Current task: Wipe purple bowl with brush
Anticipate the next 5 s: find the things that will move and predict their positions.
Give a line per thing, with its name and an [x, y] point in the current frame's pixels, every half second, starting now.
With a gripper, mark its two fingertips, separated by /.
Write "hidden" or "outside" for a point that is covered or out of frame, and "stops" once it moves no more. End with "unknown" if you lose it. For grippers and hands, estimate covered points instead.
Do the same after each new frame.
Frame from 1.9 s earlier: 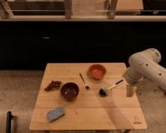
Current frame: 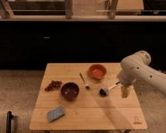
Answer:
robot's right gripper: [122, 96]/[116, 78] [121, 96]/[115, 78] [118, 98]/[111, 80] [117, 98]/[110, 81] [116, 99]/[108, 81] [115, 97]/[107, 80] [116, 96]/[108, 79] [116, 94]/[107, 79] [116, 93]/[106, 79] [117, 92]/[107, 79] [118, 92]/[110, 79]

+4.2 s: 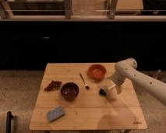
robot's right gripper: [116, 93]/[107, 79] [118, 92]/[108, 79] [118, 92]/[110, 79] [118, 93]/[109, 80] [118, 93]/[110, 80] [118, 93]/[110, 80] [118, 92]/[110, 79] [117, 90]/[110, 81] [117, 90]/[111, 80] [116, 88]/[112, 82] [115, 85]/[114, 84]

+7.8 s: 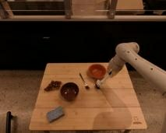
white dish brush with black bristles: [103, 79] [99, 79] [94, 78] [90, 78] [87, 78] [86, 78] [86, 78] [86, 77] [82, 75] [77, 76] [74, 79]
robot's right gripper: [108, 74]/[107, 74] [103, 72]/[103, 71] [97, 72]/[96, 71] [95, 72]/[94, 71] [91, 72]/[90, 71] [88, 72]/[87, 72] [88, 72]/[87, 72] [89, 71]/[88, 70] [85, 69]/[84, 68] [79, 69]/[78, 69] [76, 73]/[75, 72]

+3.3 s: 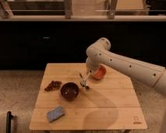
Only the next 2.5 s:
white dish brush with black bristles: [86, 77] [85, 75] [79, 75] [75, 78] [75, 82] [76, 84]
robot's right gripper: [89, 71]/[88, 71] [87, 69]/[86, 68] [81, 69]/[80, 68] [77, 71]/[76, 71] [76, 76]/[75, 76] [77, 78]/[76, 78]

